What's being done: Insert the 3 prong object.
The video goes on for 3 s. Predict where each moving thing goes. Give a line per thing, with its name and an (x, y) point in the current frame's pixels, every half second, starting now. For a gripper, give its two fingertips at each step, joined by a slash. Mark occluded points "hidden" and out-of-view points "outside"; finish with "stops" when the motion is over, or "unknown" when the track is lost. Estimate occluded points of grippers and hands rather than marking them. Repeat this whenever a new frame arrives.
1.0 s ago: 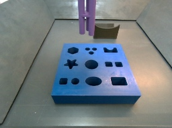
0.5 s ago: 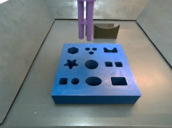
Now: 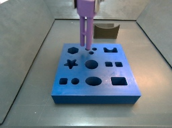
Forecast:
purple three-prong peg: (86, 22) (90, 28) (91, 27) (92, 27) (92, 29) (92, 35) (92, 38)
robot gripper: (76, 8)/(96, 13) (80, 15)/(98, 21) (82, 15)/(99, 21) (83, 14)/(99, 21) (83, 18)/(99, 25) (83, 25)/(98, 33) (84, 30)/(98, 37)

